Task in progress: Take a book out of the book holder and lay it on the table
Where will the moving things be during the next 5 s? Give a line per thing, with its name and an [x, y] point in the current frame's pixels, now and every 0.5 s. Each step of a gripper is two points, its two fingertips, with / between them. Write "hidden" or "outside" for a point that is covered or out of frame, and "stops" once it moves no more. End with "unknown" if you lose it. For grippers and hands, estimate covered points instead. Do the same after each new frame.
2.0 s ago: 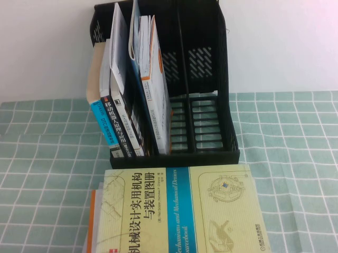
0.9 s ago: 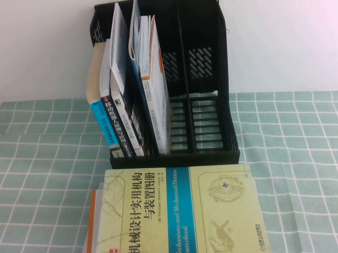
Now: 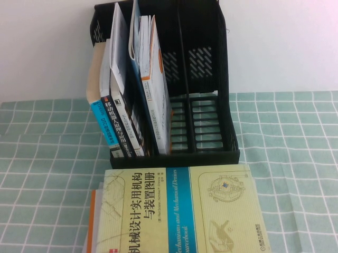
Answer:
white and orange ROS2 book: [156, 87] [156, 87] [156, 87] [156, 87] [156, 87] [157, 87] [160, 87] [166, 87] [183, 50] [182, 66] [176, 98]
thin dark blue booklet: [140, 78] [140, 78] [140, 78] [140, 78] [139, 78] [138, 79] [138, 80] [143, 79] [146, 82] [148, 81] [150, 80]
robot's left gripper: outside outside [113, 61]/[113, 61] [153, 26]/[153, 26] [141, 60]/[141, 60] [142, 60]/[142, 60] [141, 61]/[141, 61] [138, 61]/[138, 61] outside outside outside
robot's right gripper: outside outside [296, 107]/[296, 107] [212, 130]/[214, 128] [159, 110]/[175, 91] [146, 103]/[163, 88] [157, 106]/[166, 99] [165, 103]/[170, 99] [182, 25]/[188, 18] outside [143, 143]/[142, 131]

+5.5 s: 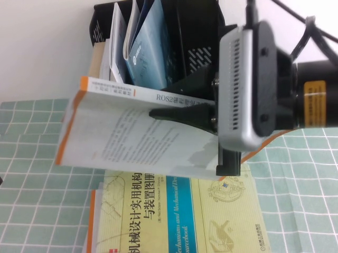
white and orange ROS2 book: [169, 129] [177, 138] [184, 147] [184, 151] [172, 150] [165, 155] [175, 184] [186, 213] stops
robot's left gripper: outside outside outside outside outside outside outside outside outside outside [21, 195]/[21, 195]
robot's right gripper: [153, 110]/[153, 99] [163, 127]/[163, 118] [165, 132]/[165, 124] [156, 117]/[156, 108] [151, 125]/[150, 116] [145, 138]/[144, 130] [150, 180]/[149, 168] [143, 252]/[136, 218] [150, 115]/[150, 111] [315, 122]/[315, 122] [331, 211]/[331, 211]

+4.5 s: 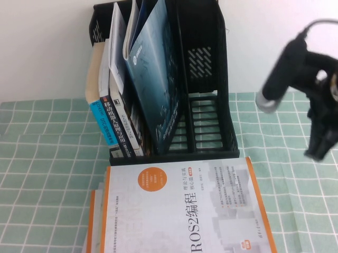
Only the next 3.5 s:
robot's left gripper: outside [21, 195]/[21, 195] [51, 218]/[51, 218] outside outside outside outside outside
robot's right gripper: [315, 122]/[315, 122] [331, 211]/[331, 211] outside outside outside outside outside outside

